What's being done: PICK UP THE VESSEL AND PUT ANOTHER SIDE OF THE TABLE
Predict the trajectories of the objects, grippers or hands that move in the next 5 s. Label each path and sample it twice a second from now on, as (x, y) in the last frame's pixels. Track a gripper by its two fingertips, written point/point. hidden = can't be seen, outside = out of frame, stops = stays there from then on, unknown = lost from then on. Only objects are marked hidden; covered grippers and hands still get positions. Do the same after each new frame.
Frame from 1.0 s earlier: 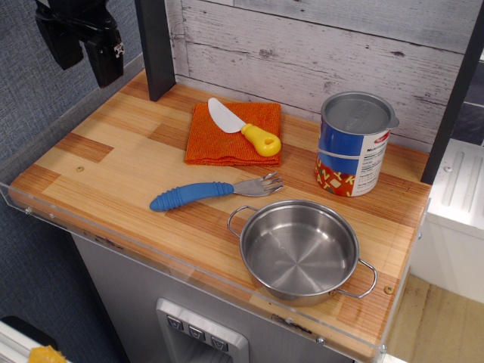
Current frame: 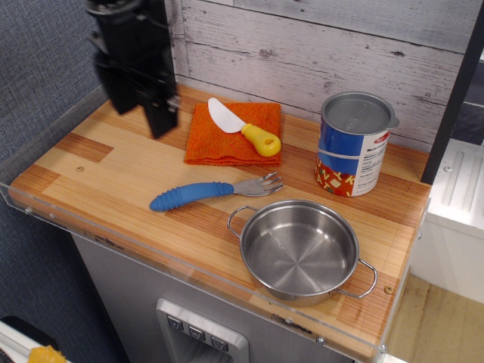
steel pot with two handles: (299, 253) (299, 253) (299, 253) (299, 253) (299, 253) (291, 255) (275, 239) (226, 204) (168, 170) (105, 130) (91, 124)
black robot gripper: (123, 113)/(162, 136) (199, 143)/(244, 174) (267, 192)/(336, 209) (302, 225)/(370, 227) (304, 244)/(368, 241) (313, 254)/(352, 249) (318, 252)/(334, 250) (271, 213)/(286, 214) (211, 172)/(225, 175) (147, 145)/(161, 148) (130, 140)/(142, 144)

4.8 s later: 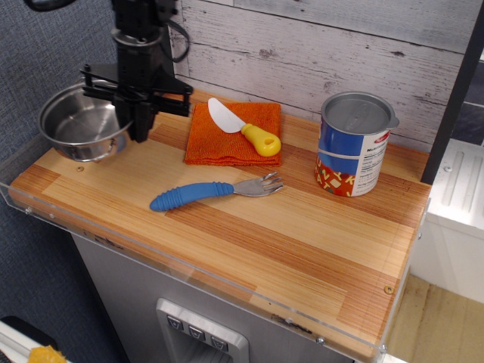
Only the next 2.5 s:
steel pot with two handles: (87, 122) (98, 128) (109, 134) (113, 136) stops
black robot gripper: (127, 138)/(139, 141) (135, 143)/(146, 147) (142, 148)/(154, 152) (132, 139)/(154, 145) (110, 121)/(148, 130) (92, 106)/(144, 117)

